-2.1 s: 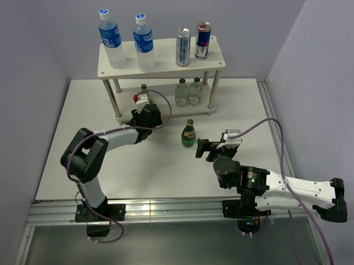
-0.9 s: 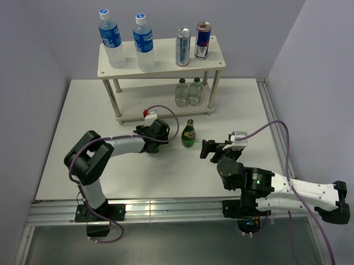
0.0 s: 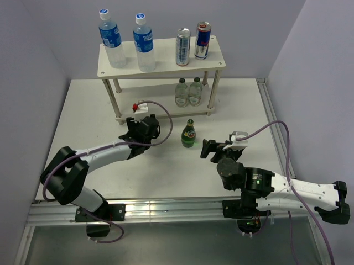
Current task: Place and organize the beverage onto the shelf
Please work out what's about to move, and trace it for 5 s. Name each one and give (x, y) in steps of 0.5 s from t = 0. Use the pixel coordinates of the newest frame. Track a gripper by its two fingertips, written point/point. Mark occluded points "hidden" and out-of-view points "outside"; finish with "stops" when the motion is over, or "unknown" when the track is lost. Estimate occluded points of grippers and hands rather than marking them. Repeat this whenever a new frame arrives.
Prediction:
green glass bottle: (144, 121) (132, 108) (137, 102) (137, 101) (139, 92) (136, 87) (133, 90) (134, 94) stops
plastic bottle with blue label: (112, 41) (112, 41) (113, 35) (114, 32) stops
plastic bottle with blue label: (144, 45) (144, 45) (144, 40) stops
robot's left gripper: (136, 127)/(150, 125) (124, 111)/(138, 107) (129, 106)/(143, 105) (130, 104)/(144, 103) (133, 97)/(146, 97) (130, 89)/(143, 87) (127, 92)/(140, 89) (127, 95)/(143, 92) (127, 105)/(143, 102) (121, 119)/(138, 116) (133, 119)/(151, 118)

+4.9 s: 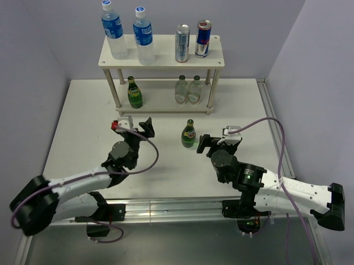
green glass bottle: (189, 135) (189, 135) (189, 135) (189, 135) (189, 134) (177, 131) (164, 123) (155, 110) (153, 101) (152, 96) (152, 95)
robot's left gripper: (132, 119)/(150, 118) (159, 141)/(173, 149) (175, 132)/(190, 140) (184, 127)/(198, 135) (188, 126)/(199, 132) (178, 125)/(190, 130) (159, 115)/(172, 118) (149, 104)/(162, 106) (147, 87)/(160, 88) (145, 88)/(158, 89) (143, 84)/(161, 84)

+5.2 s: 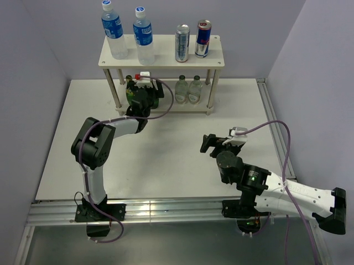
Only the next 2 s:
robot's left gripper: (142, 83)/(160, 83) (143, 87)/(162, 87) (132, 115)/(153, 113) (106, 113)/(130, 109) (105, 119)/(129, 116)
robot's right gripper: (205, 135)/(225, 138) (207, 136)/(226, 139) (206, 127)/(227, 130) (218, 100)/(241, 103) (210, 106)/(233, 107)

